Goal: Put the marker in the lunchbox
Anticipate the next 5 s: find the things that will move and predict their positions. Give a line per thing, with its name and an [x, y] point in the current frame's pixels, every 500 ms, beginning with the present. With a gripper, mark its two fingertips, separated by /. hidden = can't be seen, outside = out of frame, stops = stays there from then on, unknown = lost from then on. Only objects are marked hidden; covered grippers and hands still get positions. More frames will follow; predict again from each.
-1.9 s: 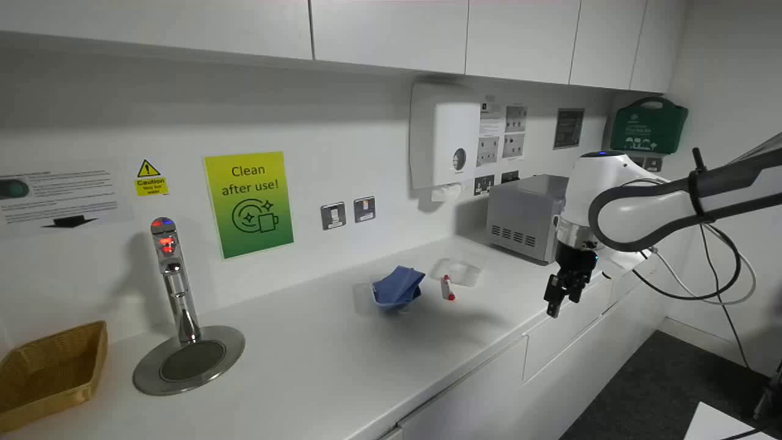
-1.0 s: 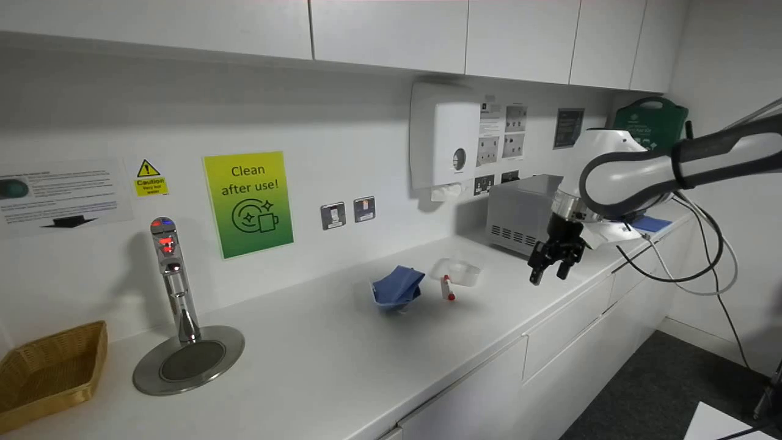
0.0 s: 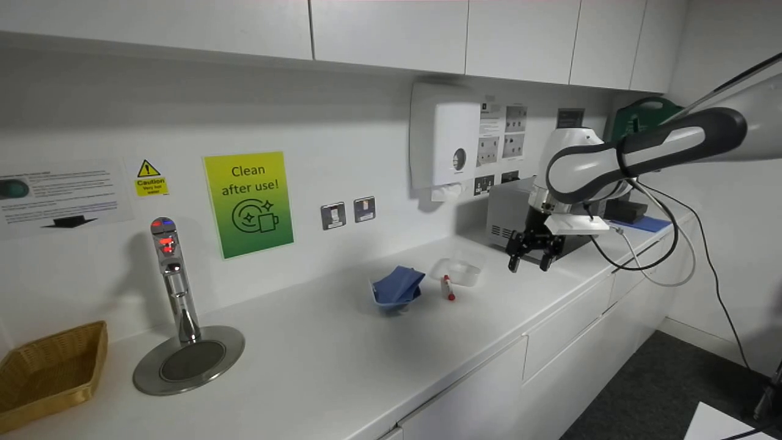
gripper: [541, 269]/[513, 271] [519, 256]/[491, 255] [493, 256]/[464, 250] [487, 258]/[459, 251] [486, 263]/[457, 259] [482, 269]/[453, 265] [478, 273]/[449, 270] [472, 276]/[444, 274] [468, 281]/[440, 279] stops

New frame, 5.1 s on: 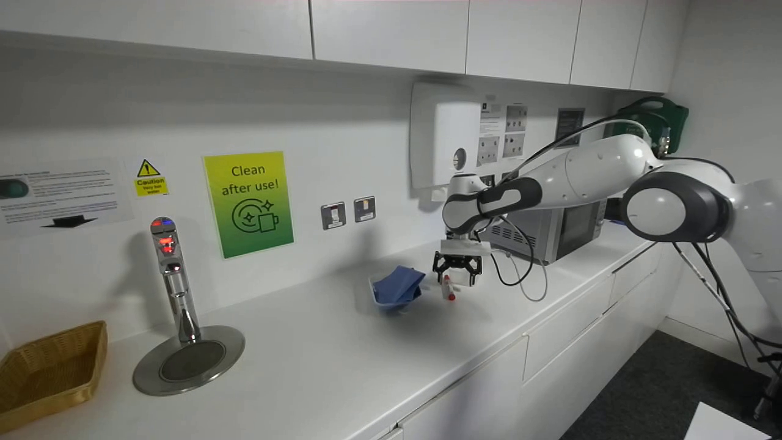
white marker with red cap: [448, 287] [448, 287] [448, 287] [448, 287] [448, 287] [453, 287] [452, 282] [448, 269] [455, 251] [472, 240] [495, 235]
gripper: [469, 285]/[442, 284] [471, 286]/[443, 285] [470, 286]/[442, 285] [467, 286]/[440, 285] [465, 288]/[442, 288] [457, 290]/[449, 289] [455, 285]/[449, 285] [450, 271]/[444, 271] [451, 251]/[445, 251] [475, 241]/[468, 241] [496, 236]/[490, 236]

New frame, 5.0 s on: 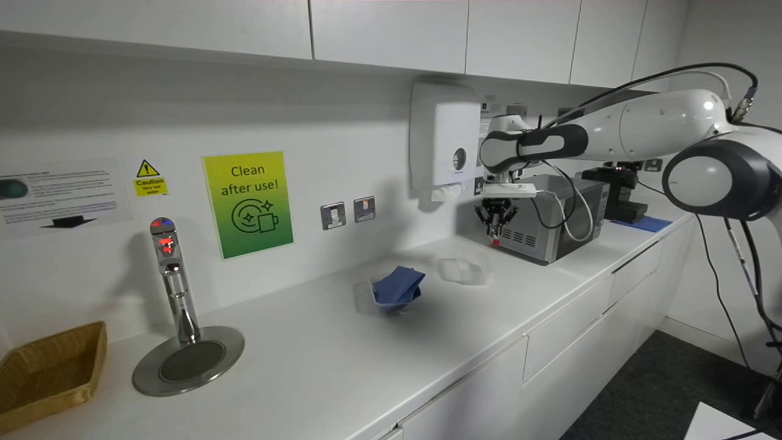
white marker with red cap: [495, 235] [497, 237] [490, 240] [483, 242] [475, 249] [473, 256] [471, 262] [468, 267] [464, 272] stops
gripper: [496, 236]/[490, 236] [498, 239]/[492, 239] [491, 242]/[485, 242] [485, 244]/[479, 244] [477, 252]/[472, 252] [475, 259]/[469, 259] [473, 265]/[467, 265] [475, 268]/[469, 268] [481, 265]/[464, 265] [475, 244]/[449, 243] [467, 235]/[440, 235]

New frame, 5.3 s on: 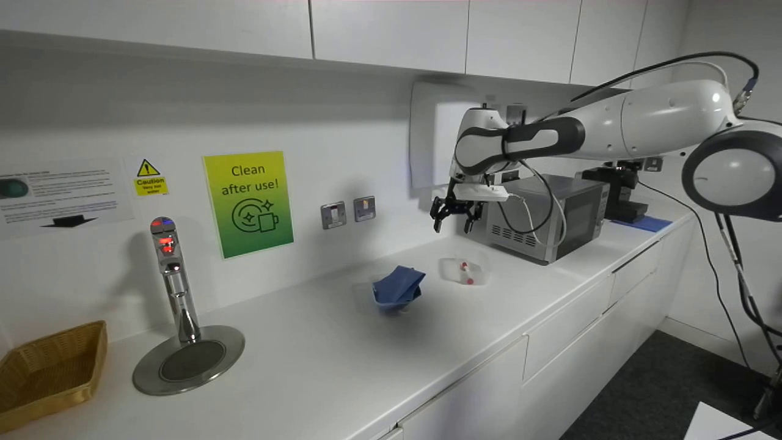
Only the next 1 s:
gripper: [465, 232]/[438, 232] [487, 250]/[458, 252] [532, 270]/[501, 274]

